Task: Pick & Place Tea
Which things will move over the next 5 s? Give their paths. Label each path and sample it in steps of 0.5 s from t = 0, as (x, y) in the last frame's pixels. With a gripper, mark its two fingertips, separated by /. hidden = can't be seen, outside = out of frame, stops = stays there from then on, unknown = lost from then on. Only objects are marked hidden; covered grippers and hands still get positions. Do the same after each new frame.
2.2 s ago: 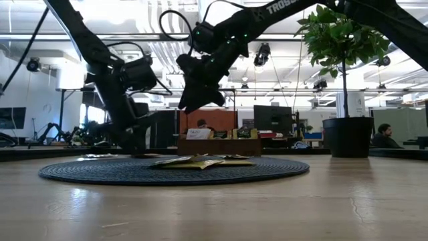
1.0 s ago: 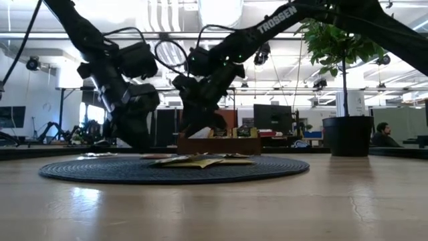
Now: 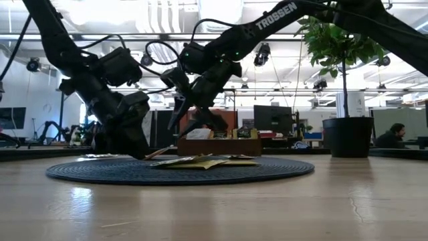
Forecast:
orange tea packet: (158, 153) (161, 152) (162, 150) (160, 148) (162, 116) (166, 69) (169, 45) (167, 46) (167, 58) (171, 69) (189, 76)
round dark woven placemat: (181, 169) (186, 170) (190, 171) stops
green foil tea packet: (175, 161) (180, 161) (184, 162) stops
yellow tea packet: (201, 163) (208, 164) (212, 164) stops
yellow tea packet: (237, 163) (244, 163) (248, 163) stops
robot's left gripper: (140, 164)/(145, 159) (143, 163)/(148, 157) (146, 160)/(150, 154) (155, 152)/(159, 146) (151, 117)/(155, 109) (158, 74)/(160, 65) (160, 58)/(160, 49) (165, 51)/(165, 42) (172, 50)/(172, 49) (171, 70)/(171, 69) (193, 79)/(193, 78)
robot's right gripper: (169, 127)/(177, 134) (169, 141)/(178, 148) (167, 143)/(175, 150) (162, 140)/(165, 143) (171, 126)/(171, 126) (170, 63)/(170, 64) (173, 42)/(174, 42) (170, 40)/(170, 41) (173, 50)/(175, 53) (187, 54)/(193, 62) (195, 60)/(199, 66)

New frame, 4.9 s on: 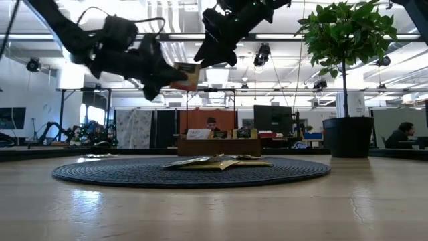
orange tea packet: (185, 76) (204, 76) (209, 95) (213, 114) (217, 126) (221, 136) (221, 140) stops
robot's left gripper: (186, 79)/(186, 79) (206, 79)/(206, 78) (205, 85)/(206, 83) (189, 110)/(194, 104) (170, 111)/(175, 104) (151, 110)/(156, 103) (141, 108)/(146, 101) (93, 132)/(103, 132) (135, 125)/(141, 119) (160, 118)/(164, 112) (179, 120)/(183, 113)
robot's right gripper: (194, 59)/(198, 65) (205, 71)/(208, 75) (204, 72)/(204, 72) (211, 104)/(211, 104) (217, 120)/(217, 120) (218, 130)/(218, 130) (220, 131)/(223, 132) (204, 96)/(208, 99) (224, 104)/(229, 108) (256, 138)/(262, 140) (256, 142)/(267, 146)

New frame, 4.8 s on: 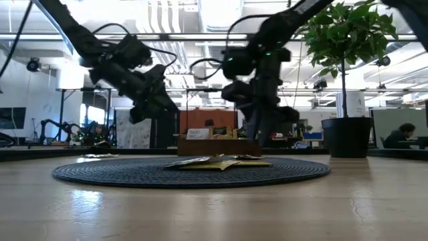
yellow and black tea packet: (246, 157) (246, 157) (246, 157) (242, 155) (237, 152) (235, 149) (236, 146) (237, 147) (237, 147) (242, 136) (228, 116)
round dark woven placemat: (191, 171) (191, 171) (191, 171) (191, 170) (190, 168) (212, 163) (243, 160) (247, 165) (248, 171) stops
green foil tea packet: (186, 162) (186, 162) (186, 162) (187, 162) (189, 161) (215, 160) (249, 159) (252, 162) stops
yellow tea packet: (214, 164) (214, 164) (214, 164) (215, 162) (215, 161) (239, 156) (272, 151) (277, 157) (278, 163) stops
yellow tea packet: (249, 163) (249, 163) (249, 163) (248, 159) (246, 155) (257, 148) (274, 142) (278, 151) (281, 161) stops
robot's left gripper: (174, 120)/(178, 113) (196, 120)/(199, 114) (222, 139)/(224, 133) (223, 159)/(225, 153) (223, 158)/(226, 153) (224, 157)/(227, 151) (222, 159)/(225, 154) (221, 160)/(224, 154) (220, 160)/(224, 155) (219, 134)/(223, 128) (220, 99)/(224, 93)
robot's right gripper: (251, 142)/(260, 145) (252, 150)/(263, 155) (260, 156)/(272, 161) (249, 153)/(260, 158) (239, 151)/(247, 156) (243, 147)/(246, 148) (239, 138)/(240, 138) (240, 140)/(243, 142) (238, 139)/(242, 141) (241, 129)/(241, 129) (236, 110)/(236, 110)

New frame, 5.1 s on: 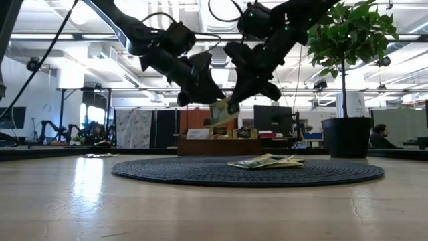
yellow and black tea packet: (224, 112) (237, 94) (301, 155) stops
small tree in black pot: (346, 80) (346, 80) (346, 80) (346, 80) (346, 80) (346, 80) (342, 82) (307, 89) (273, 123) (268, 131) (271, 132)
robot's left gripper: (220, 103)/(224, 97) (223, 112)/(227, 106) (216, 120)/(220, 114) (217, 111)/(220, 105) (214, 111)/(217, 104) (210, 114)/(214, 108) stops
robot's right gripper: (231, 105)/(231, 105) (223, 90)/(223, 90) (240, 91)/(240, 91) (269, 115)/(269, 115) (295, 154)/(295, 154) (300, 147)/(300, 147) (302, 154)/(302, 154) stops

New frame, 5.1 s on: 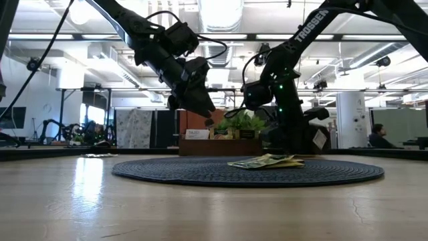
yellow and black tea packet: (301, 155) (300, 155) (289, 156) stops
small tree in black pot: (271, 133) (267, 131) (265, 131) (265, 130) (268, 130) (269, 129) (267, 113) (280, 96) (316, 77) (324, 84) (324, 85)
robot's right gripper: (302, 154)/(302, 154) (294, 145)/(294, 145) (278, 122)/(278, 122) (271, 125)/(277, 124) (266, 136)/(274, 135) (264, 140)/(269, 140) (267, 144)/(267, 144) (270, 92)/(271, 92) (312, 88)/(313, 88) (321, 96)/(322, 96) (317, 102)/(322, 101)

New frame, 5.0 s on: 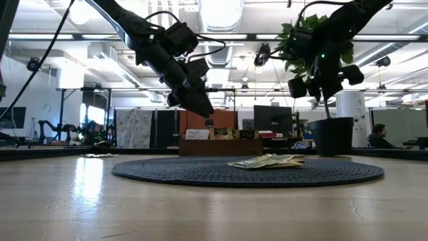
yellow and black tea packet: (289, 156) (289, 156) (289, 156) (289, 156) (289, 156) (289, 156) (291, 155) (284, 155) (272, 157) (265, 160) (263, 160)
round dark woven placemat: (248, 171) (248, 171) (248, 171) (248, 171) (248, 171) (248, 171) (248, 171) (244, 173) (229, 178) (211, 186) (207, 187)
green foil tea packet: (252, 163) (252, 163) (252, 163) (252, 163) (252, 163) (252, 163) (252, 163) (249, 164) (240, 166) (230, 169) (228, 169)
yellow tea packet: (278, 163) (278, 163) (278, 163) (278, 163) (278, 163) (278, 163) (278, 163) (277, 164) (272, 166) (267, 169) (266, 169)
yellow tea packet: (281, 161) (281, 161) (281, 161) (281, 161) (281, 161) (281, 161) (281, 161) (279, 162) (272, 163) (264, 164) (263, 164)
small tree in black pot: (324, 85) (329, 84) (333, 83) stops
robot's left gripper: (207, 115)/(212, 112) (207, 115)/(212, 112) (207, 115)/(212, 112) (207, 115)/(212, 112) (195, 127)/(199, 124) (180, 133)/(184, 130) (179, 133)/(184, 130) (182, 131)/(187, 128) (180, 134)/(185, 130) (191, 128)/(196, 123) (205, 137)/(210, 130)
robot's right gripper: (317, 102)/(322, 101) (308, 110)/(324, 107) (321, 108)/(338, 107) (310, 100)/(324, 107) (278, 140)/(289, 141) (274, 145)/(274, 145) (282, 156)/(282, 156) (276, 161)/(276, 161) (256, 161)/(256, 161) (231, 132)/(231, 132) (256, 151)/(256, 151)

